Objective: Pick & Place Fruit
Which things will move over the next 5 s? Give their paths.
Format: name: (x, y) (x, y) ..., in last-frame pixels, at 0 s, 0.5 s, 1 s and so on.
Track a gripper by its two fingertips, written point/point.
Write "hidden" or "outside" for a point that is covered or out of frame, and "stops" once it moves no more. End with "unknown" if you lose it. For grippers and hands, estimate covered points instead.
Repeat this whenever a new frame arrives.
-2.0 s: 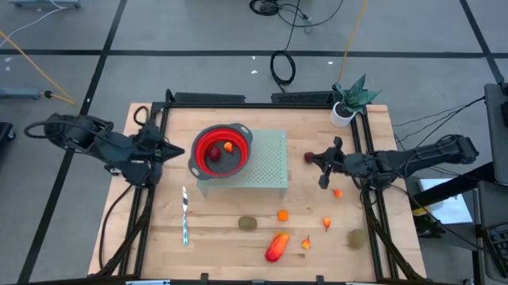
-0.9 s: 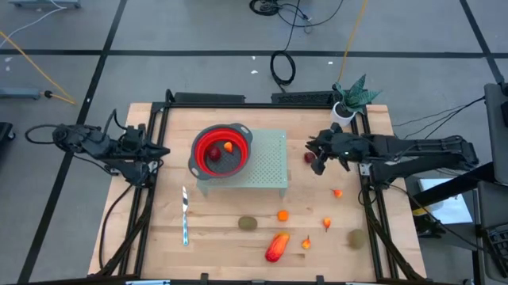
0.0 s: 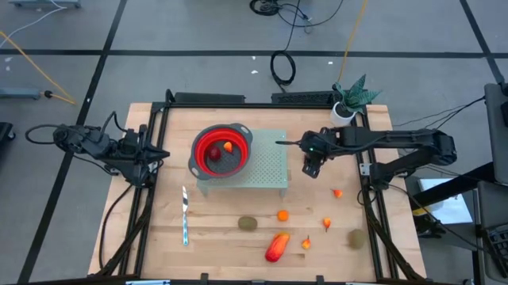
dark red pomegranate: hidden hidden hidden hidden hidden hidden hidden hidden (307, 138) (306, 119) (306, 109)
robot's left gripper: (172, 155)/(172, 155) (172, 155)/(172, 155) (172, 155)/(172, 155) (172, 155)/(172, 156) (172, 154)/(171, 155) (171, 154)/(171, 155) (171, 154)/(171, 156) (174, 158)/(173, 159) (175, 163)/(175, 164) stops
robot's right gripper: (306, 161)/(311, 150) (305, 161)/(312, 148) (305, 159)/(312, 147) (305, 163)/(313, 152) (304, 166)/(312, 155) (304, 165)/(310, 157) (306, 162)/(311, 157) (304, 154)/(310, 149) (303, 143)/(308, 139) (296, 121)/(299, 117) (306, 108)/(305, 103)

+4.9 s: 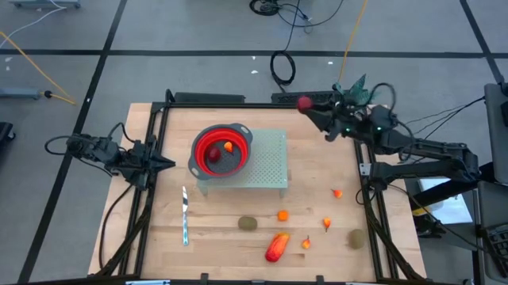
dark red pomegranate: (305, 105) (310, 127) (308, 137) (300, 119) (308, 99) (325, 87) (316, 93) (292, 124) (280, 124) (268, 124) (256, 124)
robot's right gripper: (303, 108)/(303, 104) (313, 136)/(308, 125) (306, 145)/(304, 131) (296, 125)/(300, 113) (304, 102)/(312, 93) (321, 91)/(329, 84) (310, 98)/(319, 90) (289, 129)/(292, 120) (289, 137)/(287, 130) (272, 132)/(270, 128) (256, 129)/(255, 123)

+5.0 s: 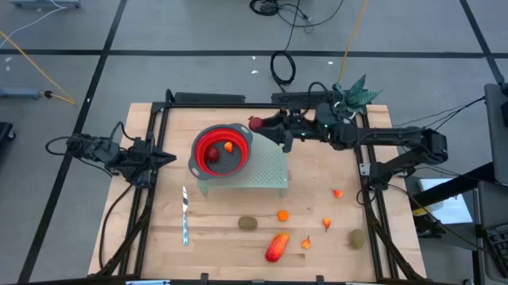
dark red pomegranate: (256, 124) (254, 123) (253, 124) (253, 128) (252, 133) (252, 146) (252, 151) (252, 151) (252, 150) stops
robot's left gripper: (177, 158)/(177, 159) (177, 157)/(177, 158) (171, 143)/(171, 144) (184, 143)/(184, 145) (196, 143)/(193, 153) (218, 143)/(218, 156) (245, 149)/(245, 160) (255, 147)/(254, 158) (255, 145)/(254, 156) (255, 142)/(254, 152) (255, 141)/(254, 150)
robot's right gripper: (256, 129)/(255, 123) (253, 129)/(253, 121) (252, 129)/(253, 119) (252, 130)/(253, 119) (251, 139)/(252, 126) (251, 152)/(251, 139) stops

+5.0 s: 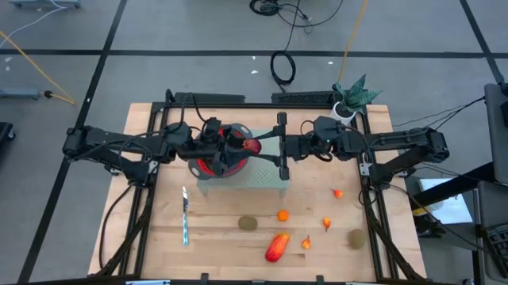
dark red pomegranate: (252, 146) (252, 145) (243, 139) (226, 138) (222, 143) stops
robot's left gripper: (255, 141)/(254, 150) (255, 142)/(254, 149) (251, 135)/(250, 142) (229, 134)/(232, 139) (225, 141)/(229, 146) (218, 141)/(223, 148) (220, 145)/(224, 153) (220, 143)/(224, 151) (222, 141)/(228, 148) (220, 140)/(225, 147) (218, 142)/(223, 149)
robot's right gripper: (251, 155)/(251, 142) (251, 153)/(251, 137) (253, 150)/(254, 133) (256, 148)/(258, 135) (267, 130)/(268, 124) (274, 121)/(274, 120) (278, 128)/(278, 128) (302, 135)/(302, 135) (310, 137)/(310, 137) stops

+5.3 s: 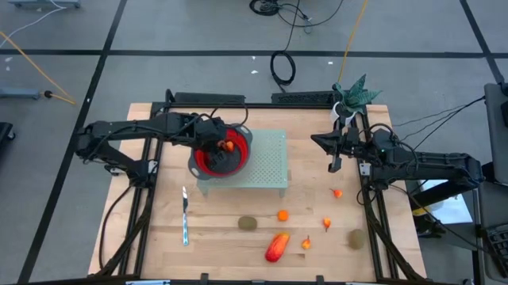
robot's left gripper: (217, 140)/(224, 151) (214, 132)/(221, 143) (215, 152)/(218, 157) (218, 177)/(218, 178) (225, 214)/(225, 214) (236, 230)/(236, 230) (249, 233)/(249, 234) (249, 233)/(249, 234) (250, 224)/(254, 232) (246, 221)/(253, 239) (246, 215)/(251, 234)

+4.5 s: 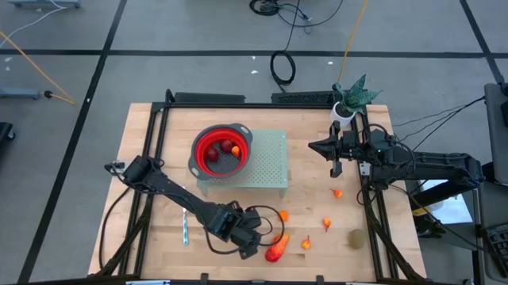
brown kiwi: hidden hidden hidden hidden hidden hidden (257, 236) (270, 237) (279, 239) (280, 230) (279, 206)
robot's left gripper: (246, 221)/(253, 239) (246, 215)/(251, 234) (249, 215)/(253, 232) (248, 217)/(250, 232) (246, 221)/(249, 234) (250, 228)/(253, 237) (259, 238)/(262, 249) (277, 235)/(279, 247) (284, 236)/(283, 252) (284, 235)/(282, 250) (284, 206)/(281, 213)

